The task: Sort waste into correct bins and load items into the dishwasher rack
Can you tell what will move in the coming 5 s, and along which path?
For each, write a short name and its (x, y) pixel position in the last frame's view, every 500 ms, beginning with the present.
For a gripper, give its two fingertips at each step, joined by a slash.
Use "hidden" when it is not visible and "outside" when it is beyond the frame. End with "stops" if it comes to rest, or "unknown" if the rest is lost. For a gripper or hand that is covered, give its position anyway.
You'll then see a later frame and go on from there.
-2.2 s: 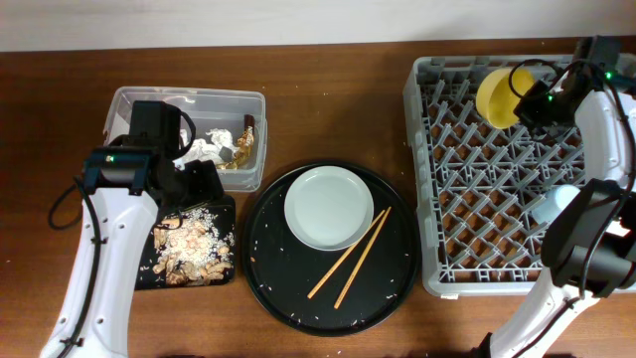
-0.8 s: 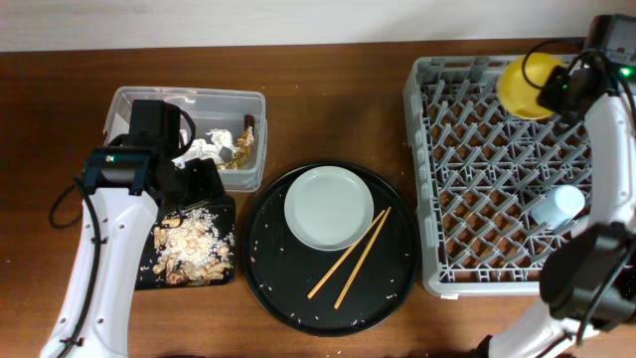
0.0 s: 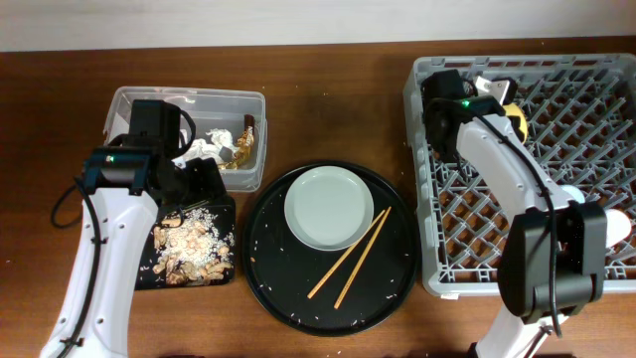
yellow bowl: (503, 122) hidden hidden (463, 158) hidden hidden hidden hidden (463, 158) stops
pale grey plate: (329, 208) (329, 208) (335, 193) (344, 168) (389, 150) (456, 136) (524, 123) (552, 117) stops
wooden chopstick: (363, 258) (363, 258) (363, 258) (363, 258) (363, 258) (363, 258) (363, 258) (363, 258) (364, 259) (402, 238) (441, 217)
robot's right gripper: (519, 140)/(520, 140) (475, 160)/(494, 163) (363, 202)/(382, 199) (367, 206)/(367, 206) (569, 72)/(569, 72) (602, 109)/(603, 109) (500, 132)/(533, 138) (352, 251)/(379, 255) (369, 261)/(370, 261) (451, 191)/(451, 191) (444, 201)/(456, 201)

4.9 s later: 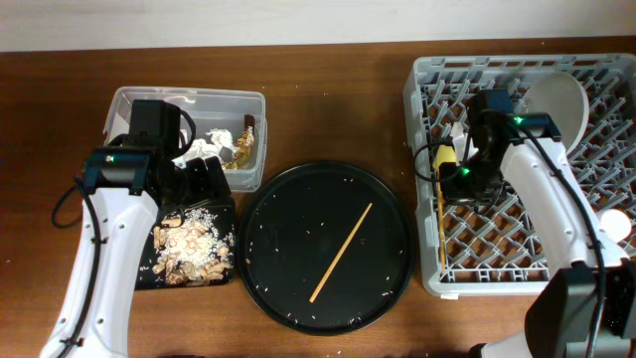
wooden chopstick: (341, 253) (341, 253) (345, 256) (410, 205) (425, 211) (440, 218) stops
robot's left gripper: (172, 207)/(222, 187) (172, 207)/(222, 187) (172, 208)/(222, 188) (172, 208)/(222, 188) (172, 208)/(222, 188) (188, 222)/(242, 217) (179, 257)/(234, 255) (178, 257)/(233, 254) (178, 258)/(233, 255) (178, 258)/(233, 255) (166, 257)/(221, 249)
robot's right gripper: (447, 201)/(454, 201) (366, 202)/(385, 200) (343, 247)/(356, 248) (406, 184)/(407, 184) (445, 197)/(455, 196) (445, 182)/(495, 185) (451, 242)/(504, 237) (459, 236)/(516, 230) (447, 223)/(500, 219) stops

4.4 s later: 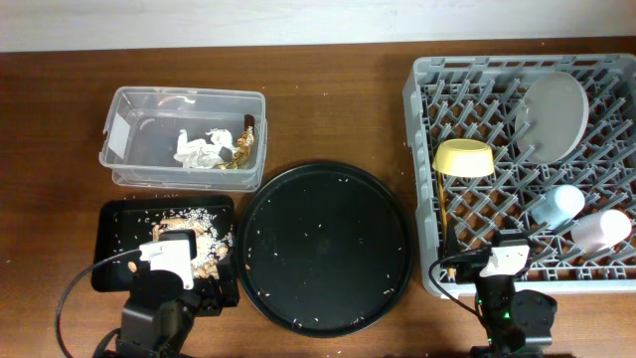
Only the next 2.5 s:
robot's left gripper: (178, 258)/(233, 255) (175, 259)/(230, 255) (167, 222)/(219, 221) (170, 226)/(223, 227) stops

